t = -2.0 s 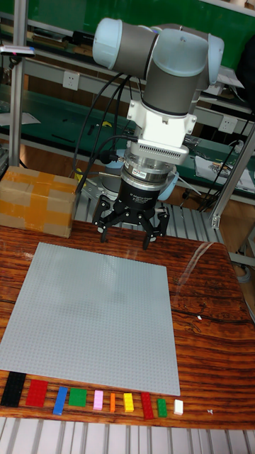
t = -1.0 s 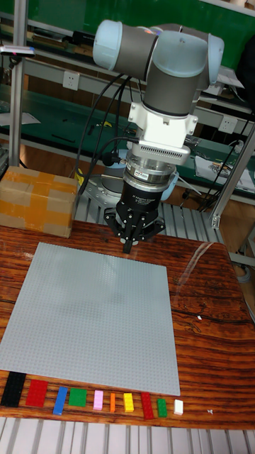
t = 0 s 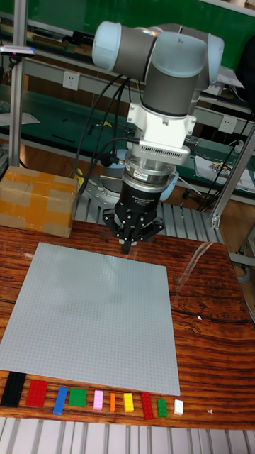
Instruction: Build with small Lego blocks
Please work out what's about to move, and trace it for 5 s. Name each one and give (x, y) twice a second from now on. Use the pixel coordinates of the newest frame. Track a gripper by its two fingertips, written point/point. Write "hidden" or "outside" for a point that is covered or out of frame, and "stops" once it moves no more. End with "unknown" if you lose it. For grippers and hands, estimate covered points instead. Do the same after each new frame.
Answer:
black two-finger gripper: (124, 253)/(127, 254) (122, 256)/(125, 257) (120, 260)/(123, 260) (120, 261)/(123, 262) (120, 261)/(123, 261) (118, 259)/(121, 259) (116, 257)/(119, 257) (106, 268)/(109, 269) (101, 277)/(104, 278) (100, 285)/(103, 285) (99, 292)/(102, 292)

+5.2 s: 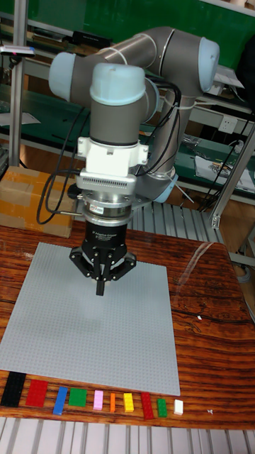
black two-finger gripper: (98, 295)/(102, 295) (89, 302)/(93, 302) (80, 309)/(84, 309) (74, 313)/(78, 313) (71, 315)/(75, 315) (62, 326)/(66, 327) (53, 338)/(57, 338) (48, 338)/(52, 339) (42, 339)/(46, 340) (33, 342)/(37, 343) (13, 356)/(17, 356)

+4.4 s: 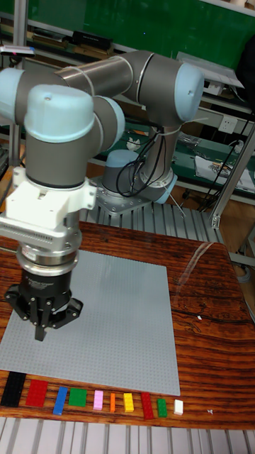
black two-finger gripper: (37, 340)/(41, 340) (17, 353)/(21, 354) (3, 363)/(7, 364) (1, 369)/(3, 370) (2, 375)/(5, 376) (2, 377)/(6, 378) (1, 375)/(5, 375) (0, 372)/(4, 373) (0, 373)/(6, 375) (0, 378)/(12, 380) (0, 383)/(17, 386)

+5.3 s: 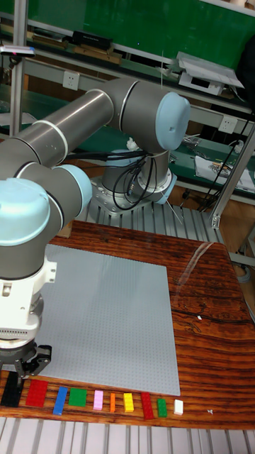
black Lego plate: (14, 389) (14, 389) (14, 389) (14, 389) (14, 389) (14, 389) (12, 390) (10, 390) (7, 390) (5, 391) (6, 385)
black two-finger gripper: (0, 385)/(20, 389) (0, 390)/(22, 394) (0, 392)/(23, 396) (0, 394)/(23, 397) (0, 395)/(23, 399) (0, 395)/(22, 398) (1, 395)/(21, 399) (1, 396)/(19, 399) (1, 396)/(17, 400) (0, 397)/(14, 400) (1, 391)/(15, 395)

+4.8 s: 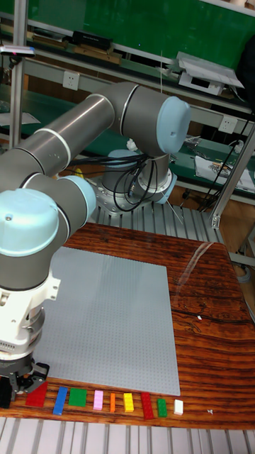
black Lego plate: (4, 391) (8, 377) (12, 362) (12, 359) (10, 357) (11, 356) (16, 353) (20, 351) (21, 351) stops
black two-finger gripper: (0, 397)/(13, 401) (1, 382)/(17, 386) (3, 368)/(21, 372) (2, 364)/(21, 368) (1, 363)/(19, 367) (2, 362)/(20, 366) (6, 359)/(25, 363) (10, 357)/(29, 360) (11, 357)/(30, 360) stops

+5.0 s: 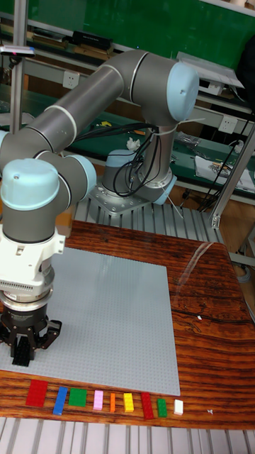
black Lego plate: (23, 351) (22, 352) (22, 353) (22, 352) (23, 351) (22, 349) (21, 347) (19, 347) stops
black two-finger gripper: (13, 357)/(32, 359) (12, 358)/(31, 361) (12, 359)/(31, 361) (12, 358)/(31, 361) (13, 357)/(32, 360) (12, 355)/(31, 357) (11, 352)/(30, 355) (9, 353)/(29, 356) (8, 353)/(27, 357) (7, 354)/(26, 358) (9, 353)/(27, 357)

